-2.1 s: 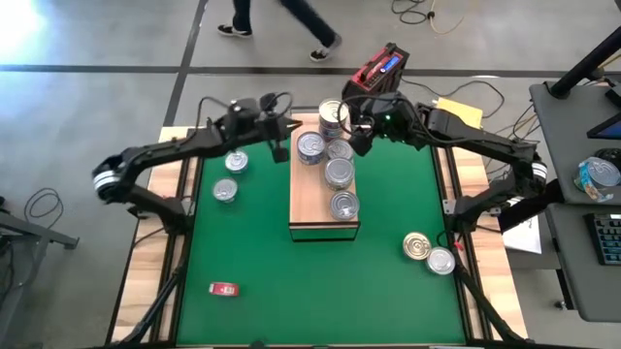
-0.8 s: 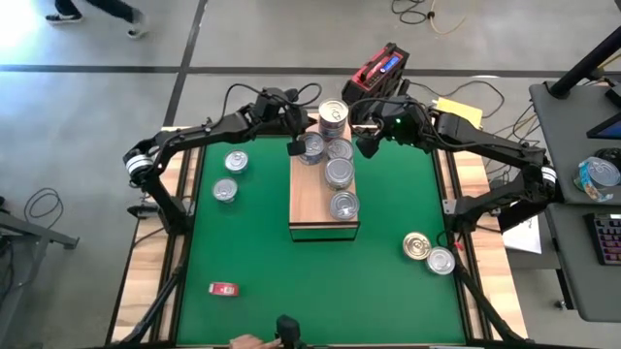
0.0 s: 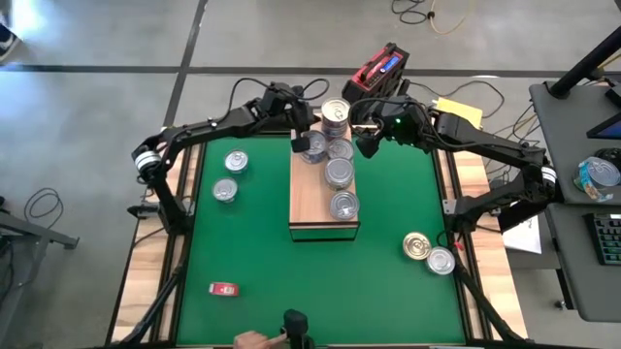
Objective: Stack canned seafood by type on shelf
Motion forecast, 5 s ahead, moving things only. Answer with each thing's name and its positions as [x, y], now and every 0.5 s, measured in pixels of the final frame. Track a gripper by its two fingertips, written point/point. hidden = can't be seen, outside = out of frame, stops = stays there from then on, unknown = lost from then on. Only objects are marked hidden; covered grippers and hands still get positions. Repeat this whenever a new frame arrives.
robot's left gripper: [320, 121]/[320, 121] [317, 119]/[317, 119] [307, 125]/[307, 125] [309, 142]/[309, 142] [307, 145]/[307, 145] [300, 139]/[300, 139] [302, 143]/[302, 143] [305, 151]/[305, 151] [299, 162]/[299, 162] [278, 169]/[278, 169] [246, 160]/[246, 160]
robot's right gripper: [357, 128]/[371, 113] [357, 128]/[371, 113] [357, 134]/[371, 119] [355, 132]/[370, 118] [355, 132]/[370, 118] [356, 133]/[370, 119] [356, 133]/[370, 119] [356, 133]/[370, 119] [352, 141]/[366, 125] [348, 176]/[359, 157] [349, 183]/[360, 163]

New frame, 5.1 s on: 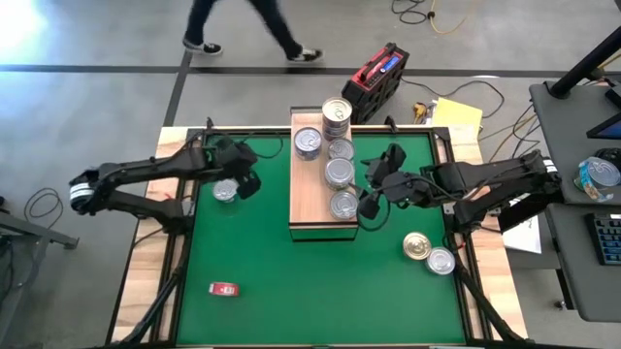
robot's left gripper: [249, 164]/[249, 164] [241, 162]/[241, 162] [239, 165]/[239, 165] [242, 179]/[242, 179] [243, 174]/[243, 174] [248, 184]/[248, 184] [250, 201]/[250, 201] [250, 221]/[250, 221] [253, 232]/[253, 232] [248, 216]/[248, 216] [248, 223]/[248, 223]

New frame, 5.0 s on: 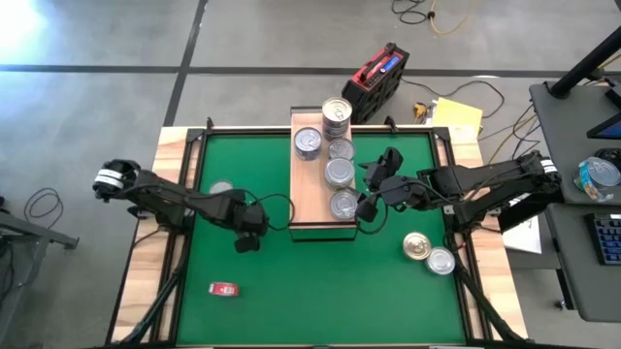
light blue tuna can: hidden [260, 246] [266, 254] [273, 269] [280, 280] stops
robot's left gripper: [248, 223]/[248, 223] [255, 244]/[255, 244] [260, 255]/[260, 255] [268, 271]/[268, 271] [276, 284]/[276, 284] [279, 282]/[279, 282] [268, 291]/[268, 291] [270, 299]/[270, 299] [268, 294]/[268, 294] [271, 288]/[271, 288] [271, 289]/[271, 289]
robot's right gripper: [348, 187]/[358, 167] [347, 187]/[358, 167] [347, 192]/[357, 173] [349, 219]/[357, 198] [356, 247]/[364, 229] [354, 269]/[359, 254] [342, 287]/[348, 272] [324, 305]/[333, 289] [321, 297]/[332, 284] [308, 290]/[319, 279] [299, 288]/[310, 278]

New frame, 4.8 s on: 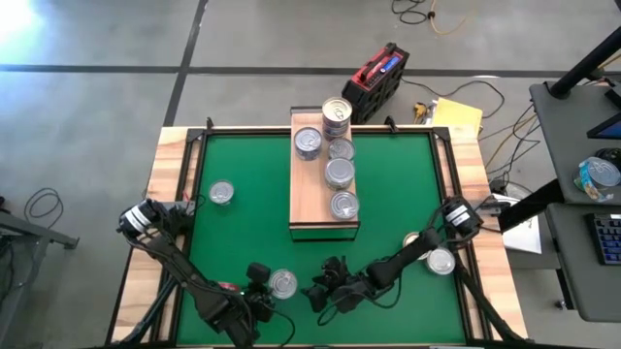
light blue tuna can: [282, 284] [284, 283] [282, 283] [274, 281] [272, 282] [279, 281] [284, 284] [303, 289] [316, 281] [326, 268] [325, 265]
robot's left gripper: [272, 290]/[272, 290] [272, 289]/[272, 289] [272, 291]/[272, 291] [272, 295]/[272, 295] [273, 294]/[273, 294] [273, 294]/[273, 294] [274, 294]/[274, 294] [272, 293]/[272, 293] [280, 272]/[280, 272] [289, 255]/[289, 255] [297, 235]/[297, 236]
robot's right gripper: [301, 289]/[312, 280] [296, 288]/[306, 278] [293, 287]/[304, 277] [290, 286]/[301, 272] [288, 294]/[293, 272] [284, 292]/[286, 271] [285, 288]/[286, 280] [303, 295]/[304, 286] [322, 283]/[322, 273] [328, 274]/[328, 263] [326, 269]/[327, 259]

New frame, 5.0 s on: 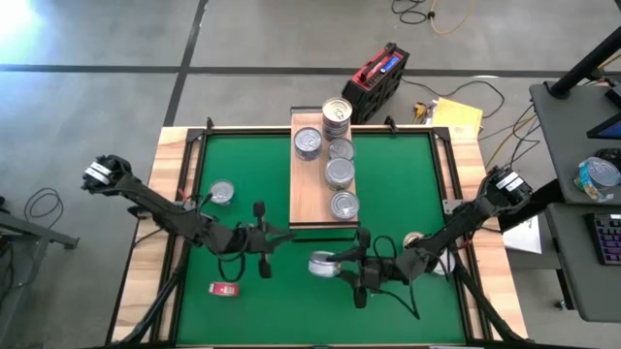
light blue tuna can: [325, 265] [324, 256] [323, 256] [322, 256] [319, 255] [316, 252] [312, 238] [304, 209] [302, 192] [305, 195] [306, 198]
robot's left gripper: [297, 235]/[297, 236] [301, 233]/[301, 239] [302, 240]/[301, 255] [307, 239]/[305, 264] [312, 244]/[309, 266] [311, 249]/[310, 260] [309, 235]/[309, 246] [294, 212]/[295, 222] [298, 186]/[300, 192] [300, 194]/[302, 199] [302, 196]/[304, 200]
robot's right gripper: [326, 269]/[327, 259] [326, 261]/[327, 252] [326, 261]/[327, 252] [324, 261]/[325, 252] [318, 258]/[319, 248] [318, 258]/[318, 247] [317, 248]/[323, 228] [330, 236]/[336, 218] stops

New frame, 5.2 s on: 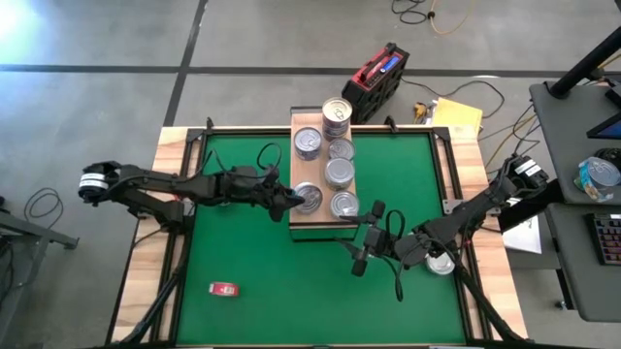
light blue tuna can: [307, 198] [307, 195] [308, 193] [307, 194] [306, 196] [306, 196] [305, 196] [306, 193] [309, 186] [310, 179] [310, 177]
robot's left gripper: [301, 196]/[304, 201] [301, 192]/[305, 199] [301, 189]/[306, 198] [296, 184]/[303, 195] [298, 181]/[304, 194] [298, 212]/[298, 216] [301, 219]/[301, 219] [302, 210]/[302, 210] [304, 200]/[304, 200] [302, 191]/[302, 191] [301, 189]/[301, 189]

